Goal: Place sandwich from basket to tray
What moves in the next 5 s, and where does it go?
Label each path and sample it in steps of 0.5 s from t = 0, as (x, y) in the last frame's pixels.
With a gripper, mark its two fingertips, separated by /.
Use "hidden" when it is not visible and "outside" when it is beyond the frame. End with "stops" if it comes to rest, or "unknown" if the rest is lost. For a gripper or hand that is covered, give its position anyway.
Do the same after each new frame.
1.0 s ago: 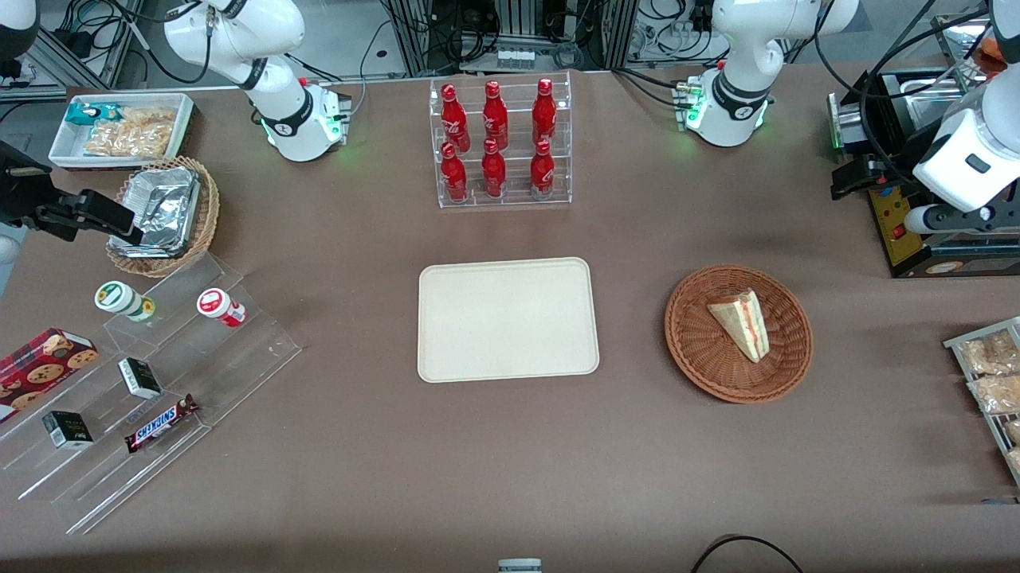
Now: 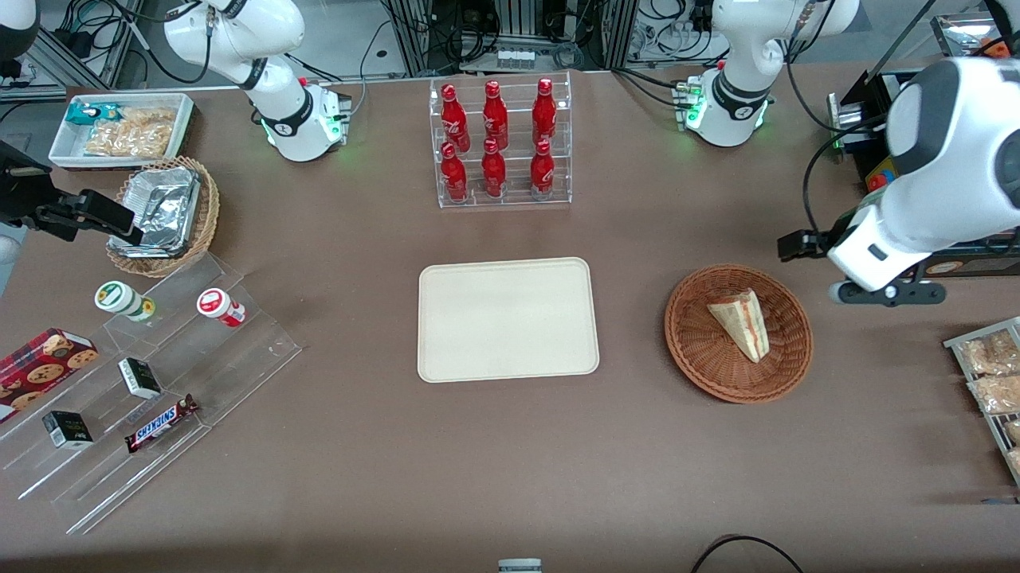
triangular sandwich: (741, 323) (741, 323) (741, 323) (741, 323) (741, 323) (741, 323) (721, 321) (699, 318) (656, 317) (587, 319) (537, 319)
gripper: (785, 257)/(842, 256) (756, 287)/(806, 286) (742, 299)/(786, 289) (741, 308)/(777, 286) (729, 315)/(762, 291) (725, 317)/(755, 296) (736, 313)/(745, 307) (721, 291)/(727, 289) (649, 284)/(657, 282) (576, 289)/(583, 288) (528, 292)/(535, 290)

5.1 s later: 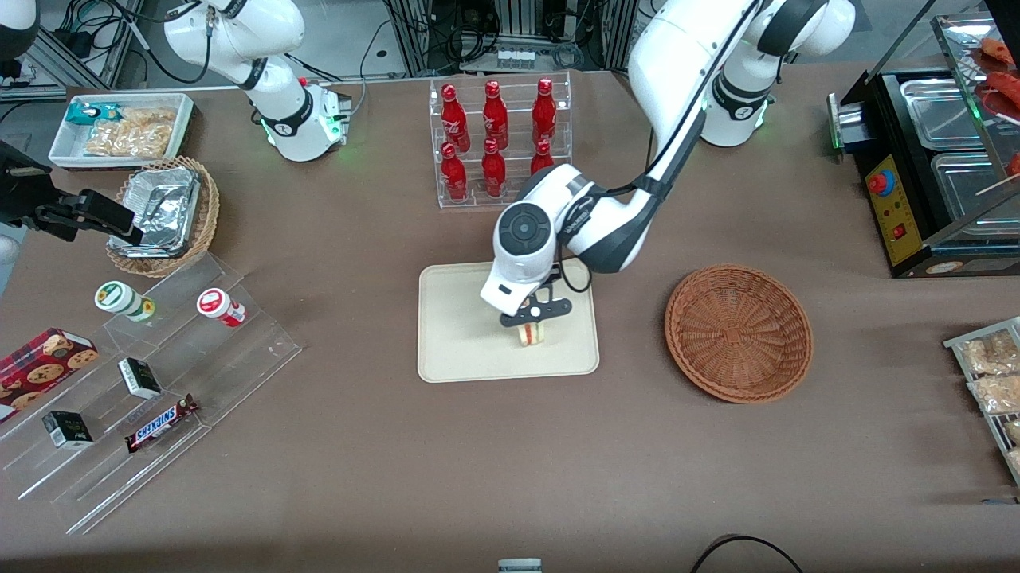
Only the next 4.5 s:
triangular sandwich: (529, 318) (517, 317) (507, 315) stops
gripper: (522, 291)/(528, 289) (504, 289)/(511, 288) (503, 290)/(509, 288) (488, 297)/(516, 292) (491, 281)/(536, 272) (573, 266)/(625, 253) (642, 274)/(695, 262) (726, 252)/(782, 245) (776, 224)/(836, 222) (839, 204)/(903, 205)

